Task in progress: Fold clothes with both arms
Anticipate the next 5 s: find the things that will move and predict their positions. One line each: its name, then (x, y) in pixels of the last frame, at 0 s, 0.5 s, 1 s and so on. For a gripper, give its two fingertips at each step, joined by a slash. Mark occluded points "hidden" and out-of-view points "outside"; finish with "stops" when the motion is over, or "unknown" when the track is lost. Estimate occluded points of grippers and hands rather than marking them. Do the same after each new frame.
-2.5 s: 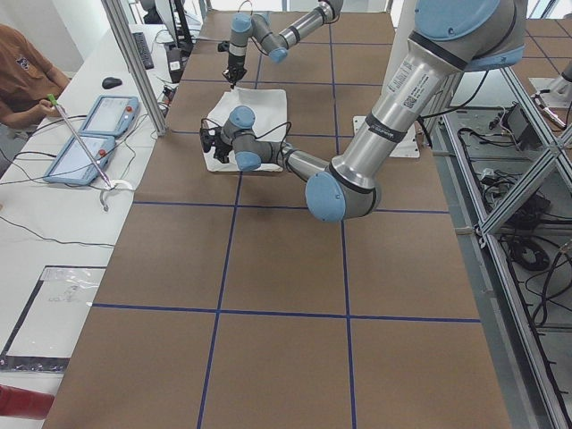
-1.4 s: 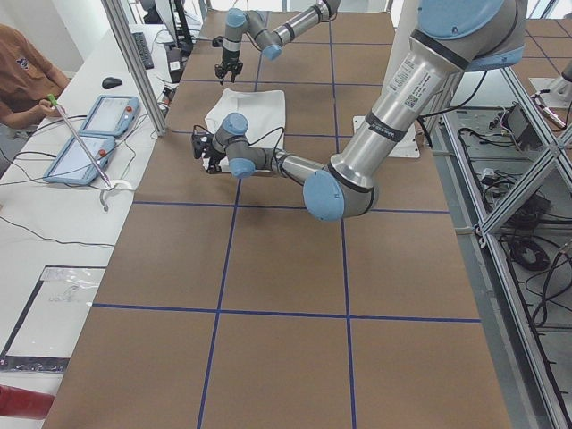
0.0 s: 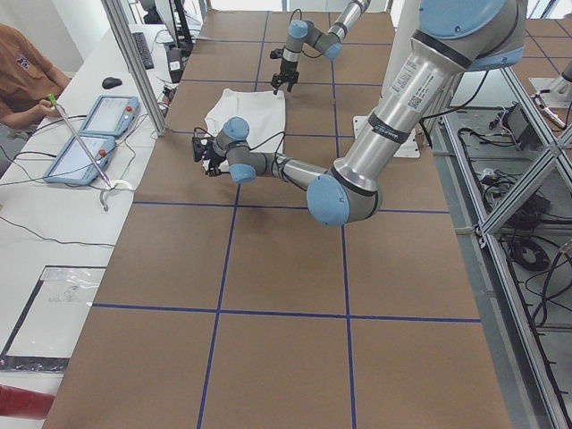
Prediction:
white cloth garment: (246, 128) (252, 126) (258, 124) (265, 122) (286, 117) (304, 114) (306, 115) (302, 117) (298, 120) (292, 123) (281, 128)
robot's left gripper: (208, 173)/(206, 160) (208, 171)/(206, 158) (217, 167)/(215, 154) (253, 159)/(249, 145) (288, 154)/(282, 141) (306, 158)/(298, 145) (310, 155)/(303, 144) (304, 155)/(302, 151) (290, 153)/(290, 153) (252, 149)/(252, 149) (220, 146)/(220, 145)
robot's right gripper: (276, 94)/(288, 91) (280, 98)/(289, 96) (281, 93)/(281, 93) (300, 87)/(300, 87) (339, 93)/(339, 92) (362, 92)/(362, 92) (359, 92)/(367, 87) (348, 87)/(361, 80) (345, 86)/(358, 80) (335, 84)/(349, 79) (319, 84)/(333, 82)

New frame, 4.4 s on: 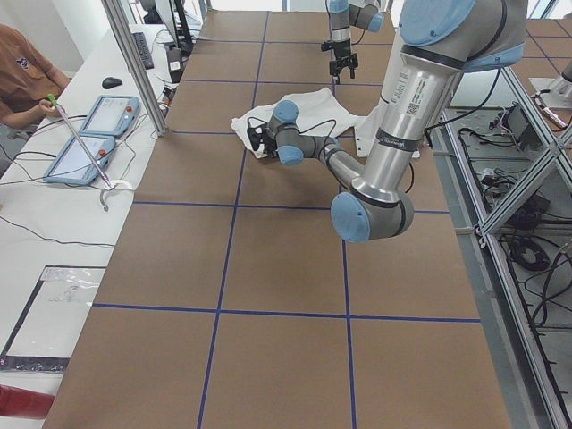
white cloth garment: (295, 122) (284, 127) (276, 131) stops
robot's left gripper: (264, 151)/(264, 151) (224, 146)/(224, 146) (224, 146)/(221, 135) (232, 148)/(229, 135) (234, 152)/(231, 139) (234, 153)/(231, 139) (235, 155)/(232, 142) (237, 156)/(234, 142) (239, 153)/(236, 139) stops
robot's right gripper: (339, 85)/(353, 79) (322, 84)/(336, 81) (314, 94)/(326, 90) (321, 106)/(325, 96) (324, 113)/(320, 99) (323, 116)/(317, 102) (320, 117)/(313, 103) (315, 110)/(308, 95) (321, 94)/(315, 80) (323, 105)/(327, 94) (323, 110)/(335, 105)

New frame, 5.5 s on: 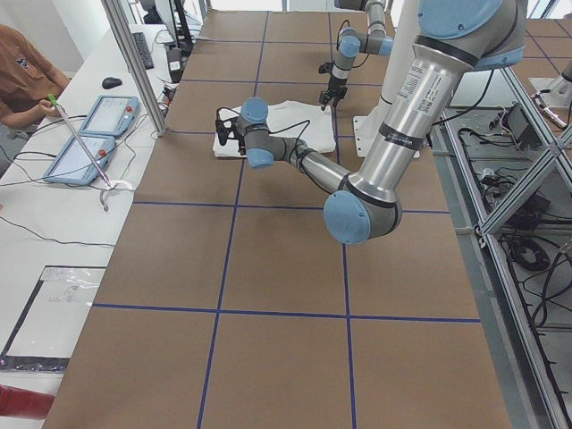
robot's left gripper: (240, 151)/(237, 137) (240, 151)/(237, 137) (240, 151)/(237, 137) (240, 151)/(236, 137) (250, 145)/(245, 131) (291, 146)/(285, 133) (324, 151)/(317, 140) (336, 153)/(329, 143) (335, 151)/(334, 148) (334, 143)/(334, 142) (348, 128)/(348, 128)
robot's right gripper: (323, 110)/(335, 106) (324, 110)/(334, 107) (324, 110)/(331, 108) (325, 110)/(330, 108) (326, 108)/(327, 108) (328, 107)/(328, 106) (330, 107)/(330, 107) (330, 107)/(330, 107) (330, 107)/(330, 107) (330, 106)/(331, 106) (339, 97)/(340, 97)

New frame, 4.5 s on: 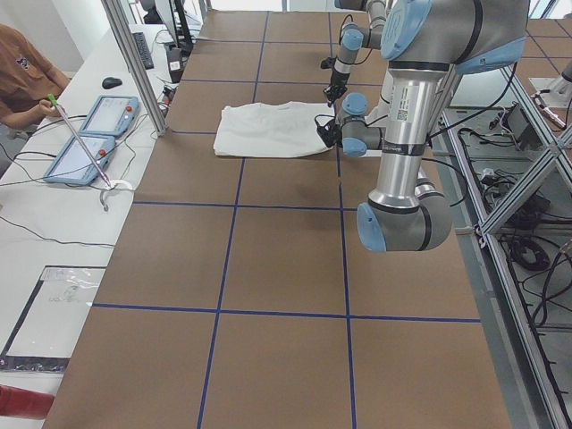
white cloth garment: (275, 130) (278, 129) (281, 128) (279, 128) (273, 130) (266, 131) (263, 132) stops
robot's left gripper: (334, 142)/(334, 142) (349, 127)/(348, 127) (338, 110)/(338, 109) (298, 110)/(298, 110) (271, 128)/(271, 128) (251, 135)/(250, 134) (237, 142)/(236, 140) (221, 154)/(218, 141) (220, 168)/(221, 154) (216, 205)/(224, 190) (208, 259)/(220, 244)
robot's right gripper: (330, 106)/(331, 106) (340, 96)/(340, 96) (328, 81)/(328, 81) (293, 82)/(294, 82) (271, 96)/(271, 96) (258, 100)/(259, 100) (247, 103)/(248, 103) (233, 87)/(244, 83) (239, 65)/(248, 58) (257, 34)/(260, 27) (278, 16)/(278, 9)

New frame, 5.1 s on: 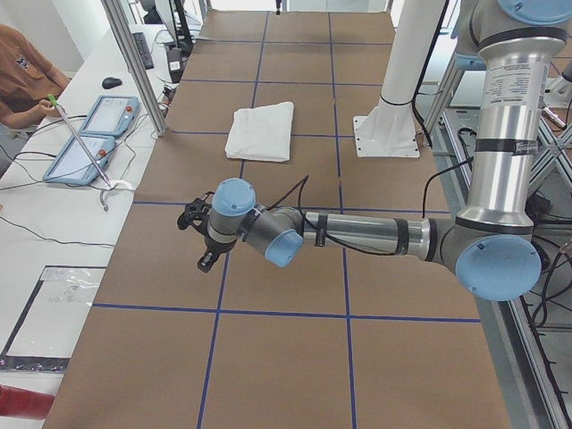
robot's left gripper: (207, 267)/(220, 250) (213, 289)/(228, 263) (221, 296)/(236, 267) (223, 275)/(239, 247) (229, 276)/(244, 249) (239, 278)/(254, 249) (238, 278)/(253, 249) (238, 276)/(253, 248) stops

